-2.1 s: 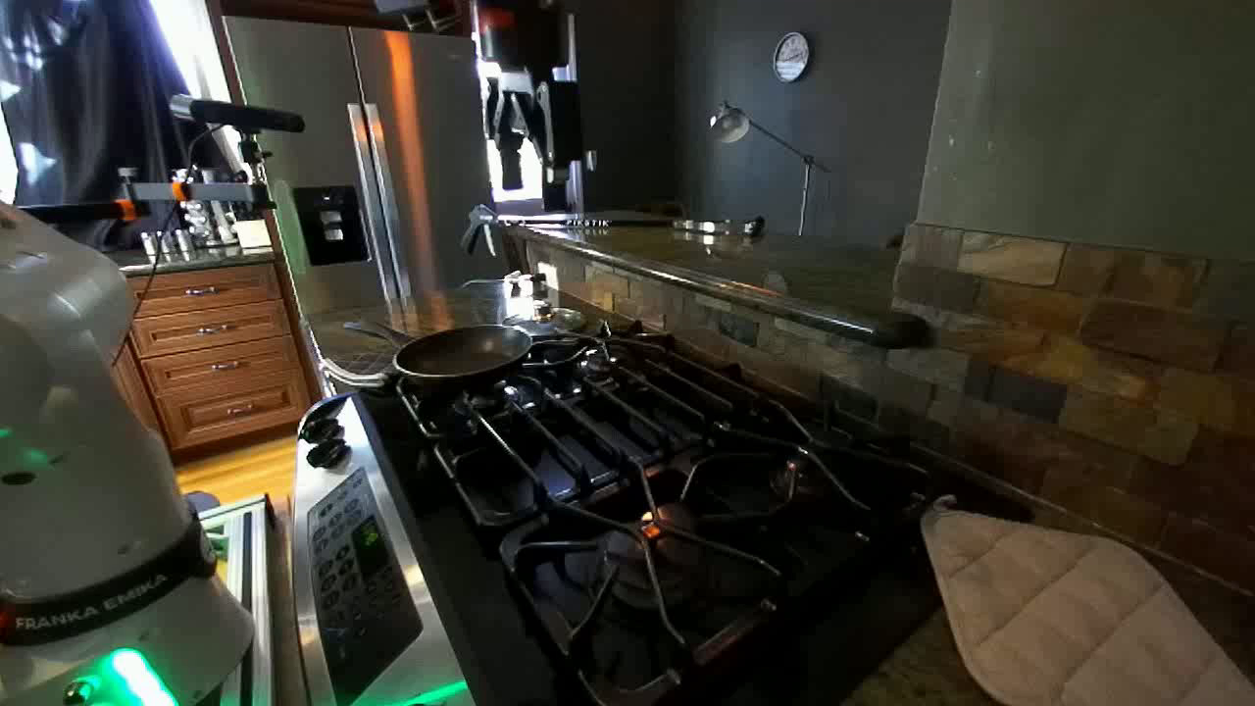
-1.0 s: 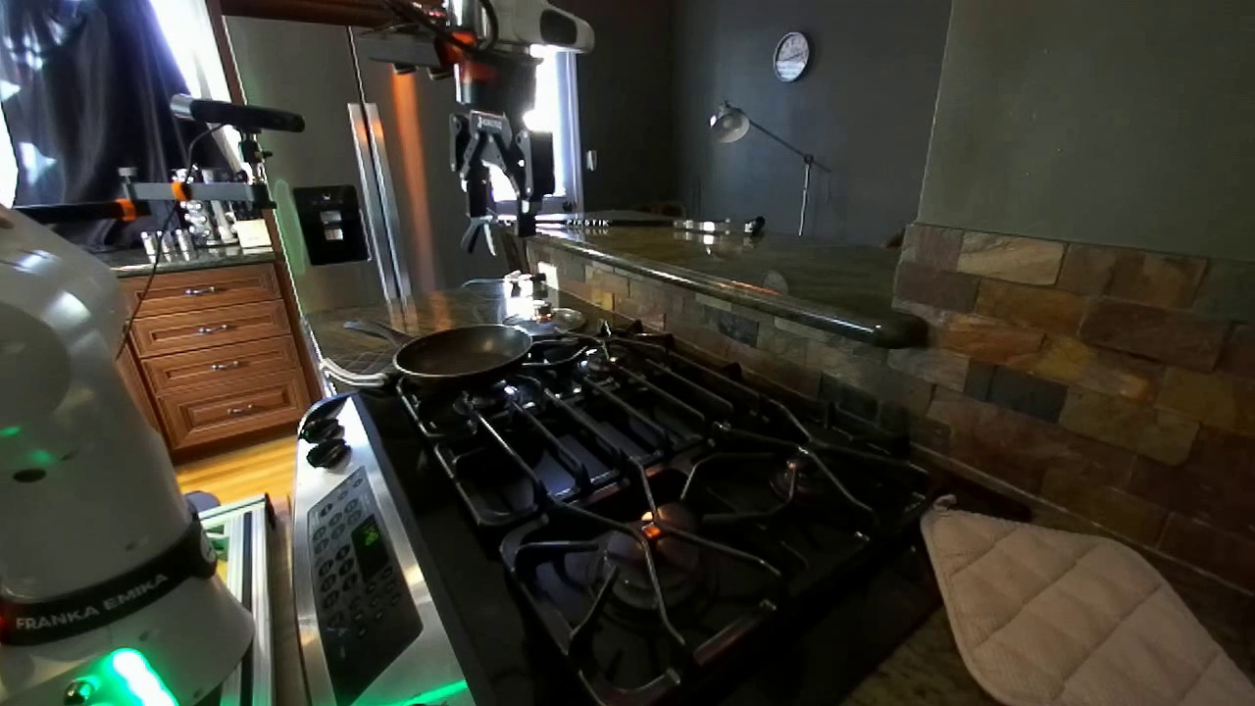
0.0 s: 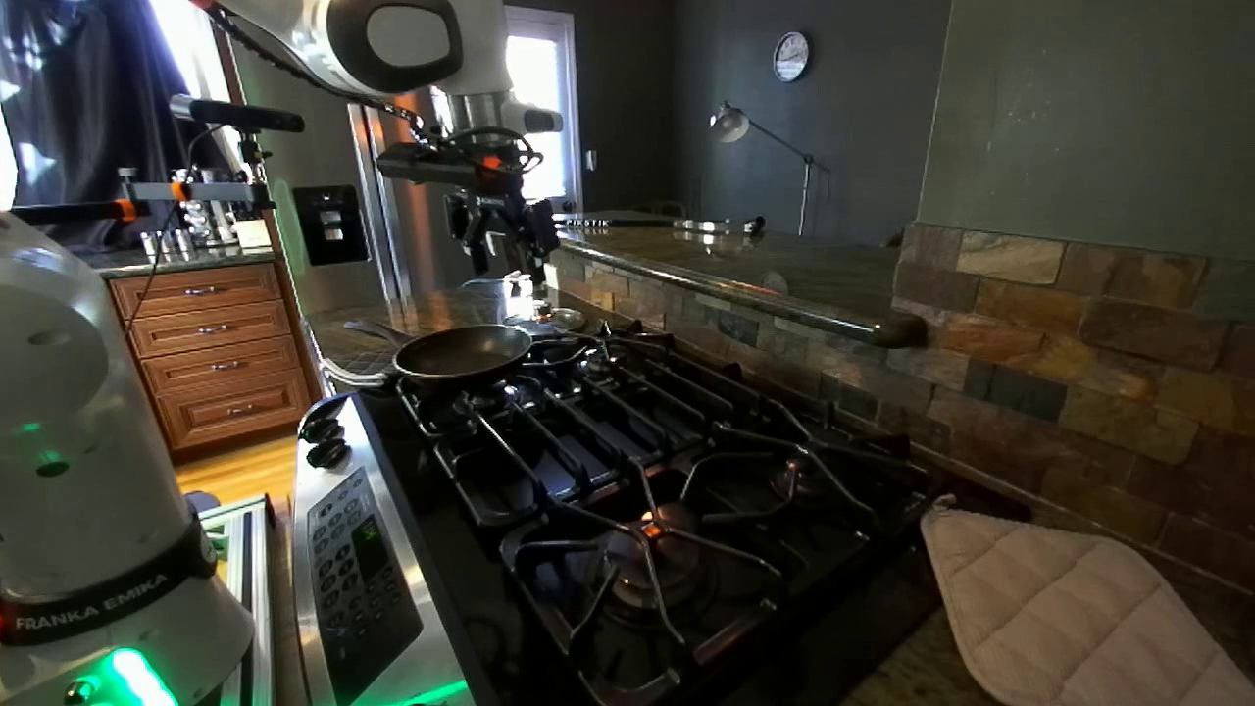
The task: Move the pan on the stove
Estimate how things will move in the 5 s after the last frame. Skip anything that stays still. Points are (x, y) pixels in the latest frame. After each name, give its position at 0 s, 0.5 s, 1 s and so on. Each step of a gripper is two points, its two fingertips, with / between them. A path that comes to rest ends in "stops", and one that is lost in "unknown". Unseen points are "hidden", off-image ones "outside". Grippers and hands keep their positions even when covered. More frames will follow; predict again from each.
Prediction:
dark frying pan: (459, 353) (459, 353) (459, 353) (459, 353) (459, 353) (459, 353) (457, 354) (457, 353) (462, 350) (475, 348) (490, 345)
gripper: (539, 283)/(486, 274) (538, 293)/(486, 284) (539, 312)/(487, 302) (537, 341)/(485, 328) (536, 358)/(484, 343) (532, 360)/(502, 352) (534, 363)/(504, 355) (525, 361)/(519, 359) (531, 355)/(526, 354) (544, 358)/(540, 356) (556, 358)/(551, 357)

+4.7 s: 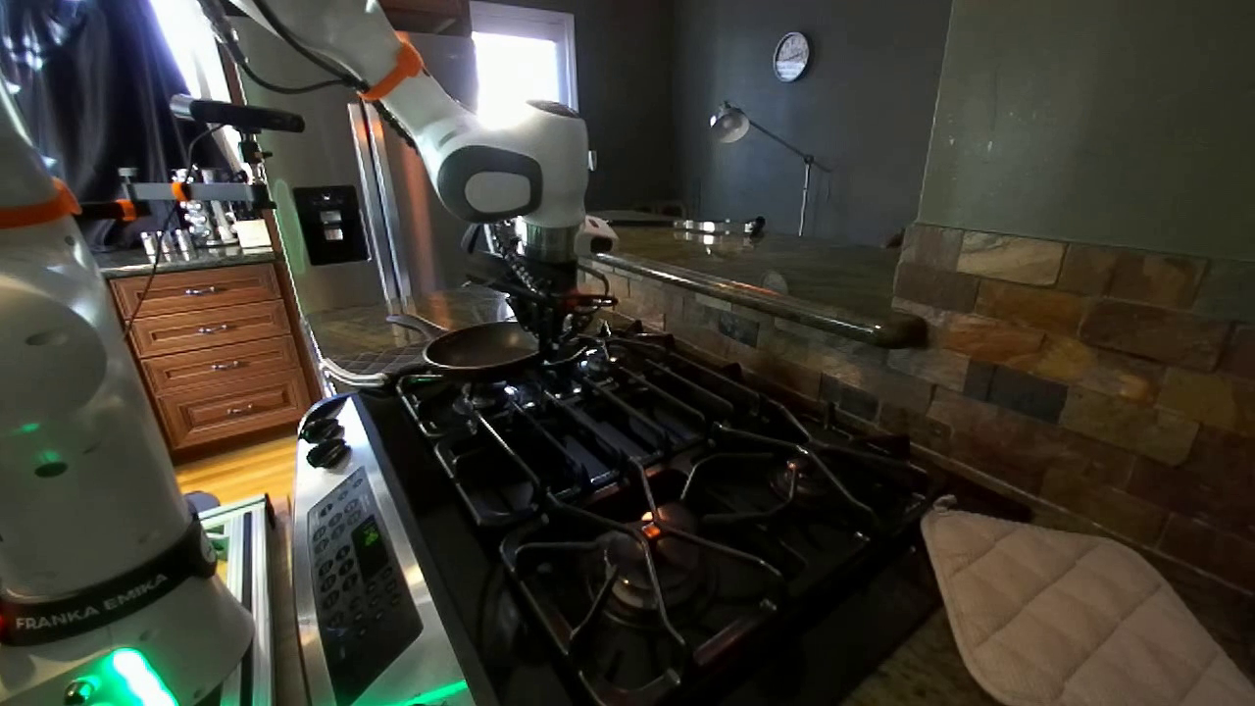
dark frying pan: (482, 347) (497, 343) (511, 341) (524, 338) (537, 335) (552, 331) (567, 329) stops
gripper: (550, 358)/(546, 356) (562, 357)/(557, 355) (575, 355)/(571, 353) (582, 353)/(577, 351) (590, 352)/(587, 349) (602, 349)/(599, 347) (613, 348)/(610, 346) (617, 346)/(614, 344) (618, 346)/(616, 343) (621, 356)/(605, 343) (628, 348)/(595, 324)

